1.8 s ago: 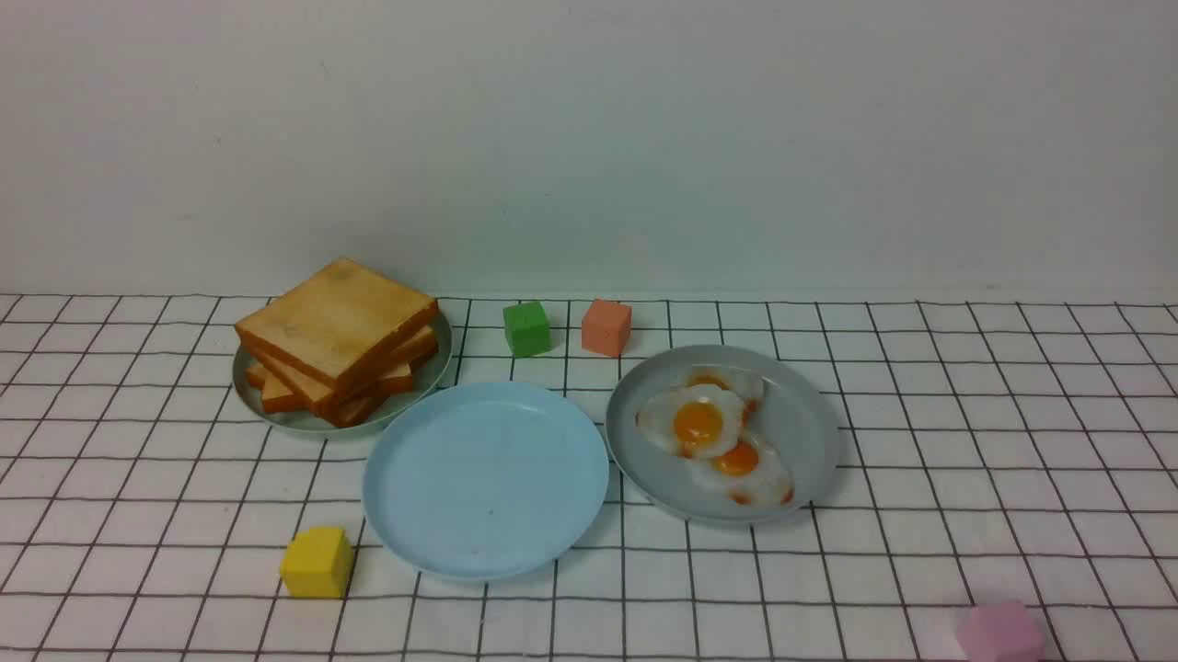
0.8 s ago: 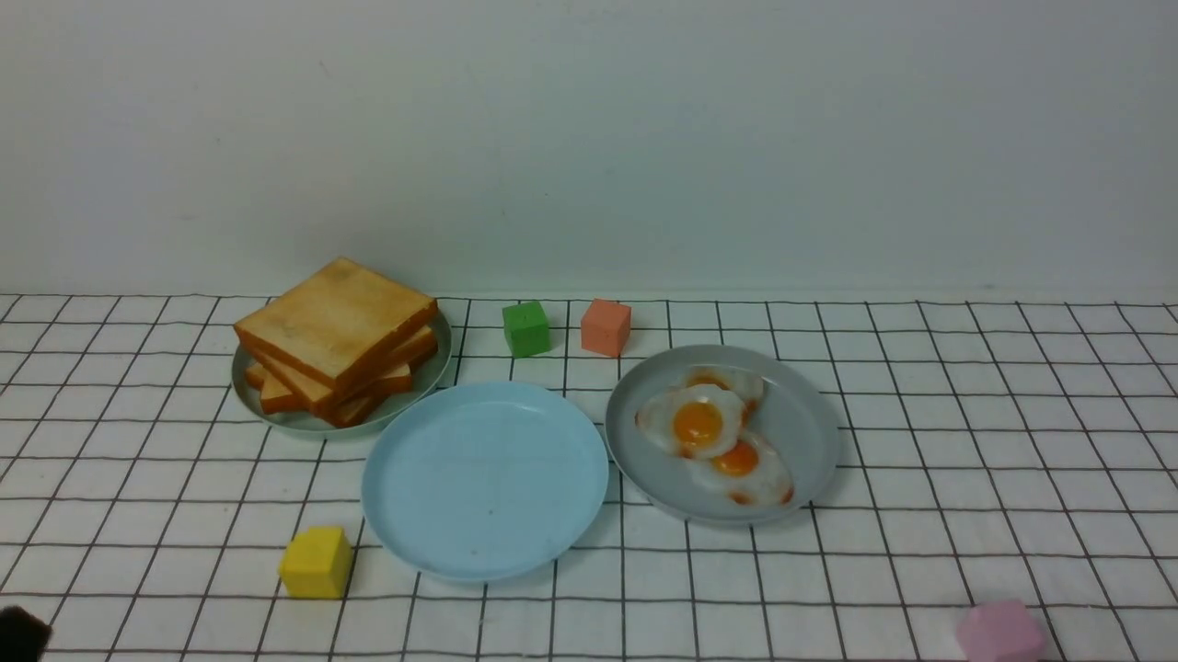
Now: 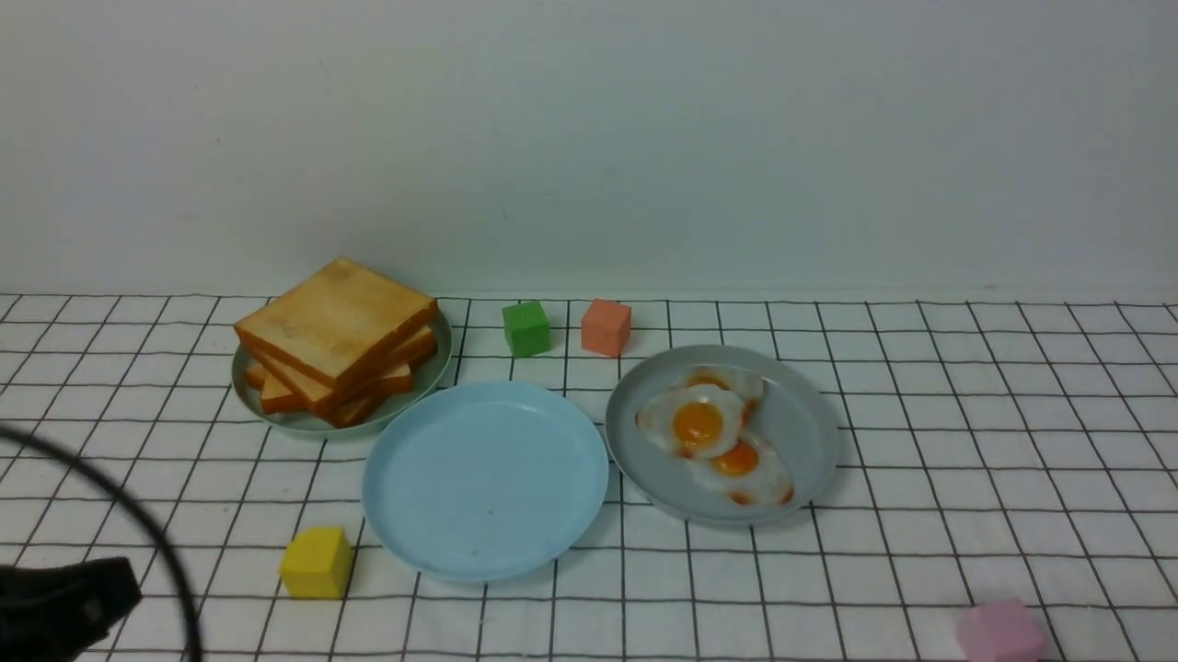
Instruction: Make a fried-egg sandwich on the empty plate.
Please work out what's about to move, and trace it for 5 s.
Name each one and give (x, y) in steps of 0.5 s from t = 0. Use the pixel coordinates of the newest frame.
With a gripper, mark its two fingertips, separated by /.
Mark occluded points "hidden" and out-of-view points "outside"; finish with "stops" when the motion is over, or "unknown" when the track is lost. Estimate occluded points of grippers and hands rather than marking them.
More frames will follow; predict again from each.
slice of toast: (337, 322) (337, 322) (337, 322) (334, 322) (326, 314) (332, 291) (396, 346) (474, 440) (479, 460) (483, 481) (486, 493)
robot's left gripper: (112, 580)/(112, 580) (254, 480)/(254, 480) (342, 309)/(348, 311) (334, 333)/(385, 359) (342, 338)/(371, 353) (341, 290)/(350, 293) (474, 417)/(482, 425) (483, 447)/(493, 457) (458, 460)/(500, 496) (436, 334)/(436, 334) (299, 512)/(299, 512)
robot's right gripper: outside outside outside outside outside outside outside outside outside (967, 471)/(978, 469) (764, 406)/(802, 410)

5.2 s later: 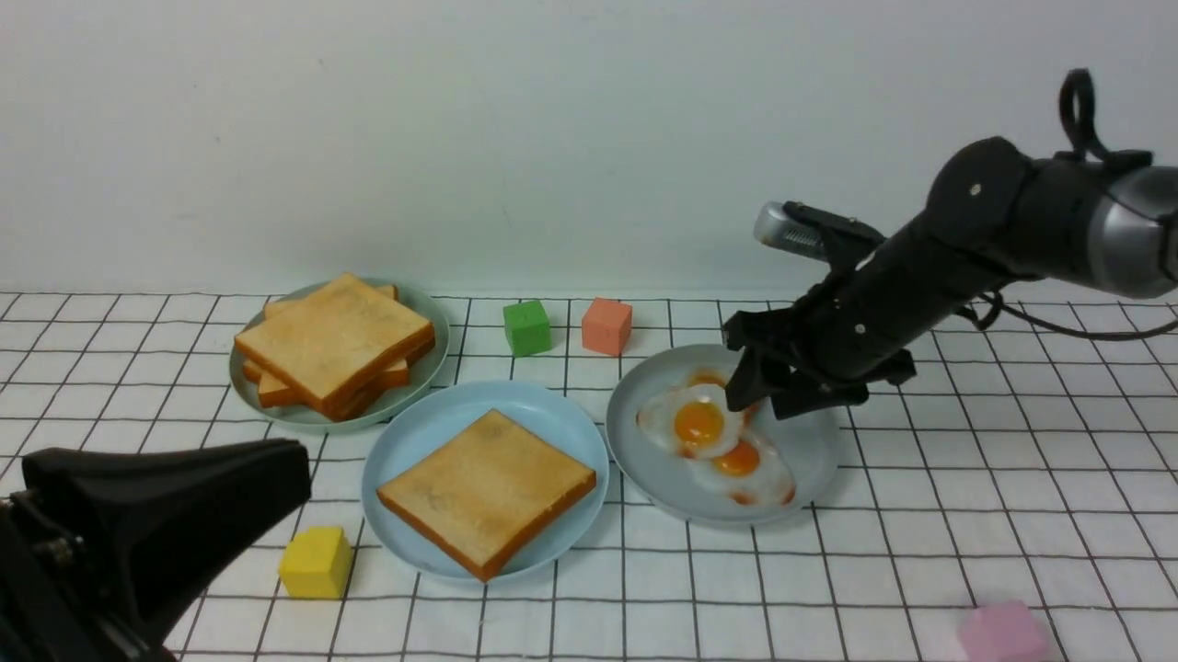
fried egg: (692, 421) (692, 423) (688, 427) (658, 388) (544, 418) (489, 471) (497, 487) stops
robot's left gripper: (296, 470)/(296, 470) (297, 480)/(297, 480) (298, 482)/(298, 482) (297, 500)/(297, 500) (239, 512)/(239, 512) (172, 483)/(172, 483) (227, 541)/(227, 541) (291, 389)/(291, 389) (318, 342)/(343, 356) (323, 360)/(374, 403) (330, 368)/(352, 390)
robot's right gripper: (731, 399)/(773, 406) (711, 401)/(752, 411) (717, 406)/(739, 412) (726, 388)/(735, 390) (575, 367)/(584, 370) (512, 432)/(526, 438) (667, 390)/(712, 391) (936, 363)/(941, 362) (1008, 465)/(1013, 463) (998, 477)/(1006, 473) (989, 481)/(998, 477)

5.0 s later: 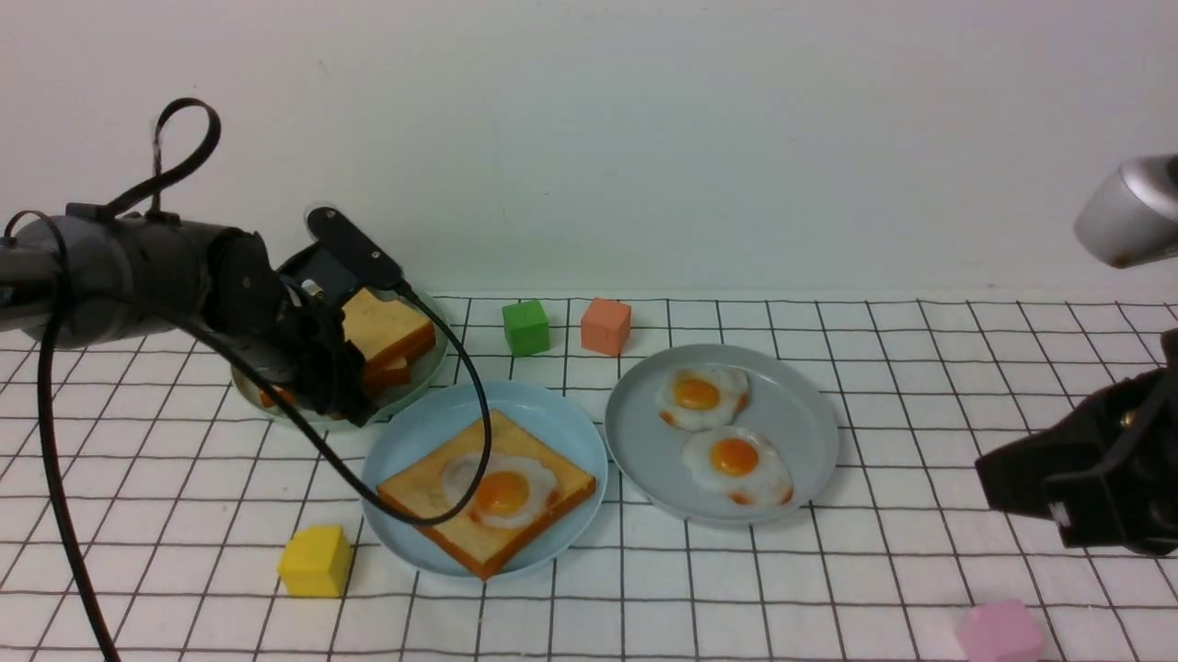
slice of toast: (337, 336) (313, 287) (468, 425) (468, 452) (470, 463) stops
robot's left gripper: (330, 368)/(352, 390) (305, 303)/(313, 311) (450, 447)/(459, 457) (462, 482)/(470, 492) (467, 476)/(506, 509) (461, 362)/(487, 375) (60, 588)/(60, 588) outside outside stops
robot's right gripper: (989, 481)/(998, 477) (982, 497)/(993, 492) (1043, 482)/(1055, 475) (1053, 518)/(1065, 510) (1053, 523)/(1068, 514) (1086, 546)/(1101, 536) outside outside outside outside outside

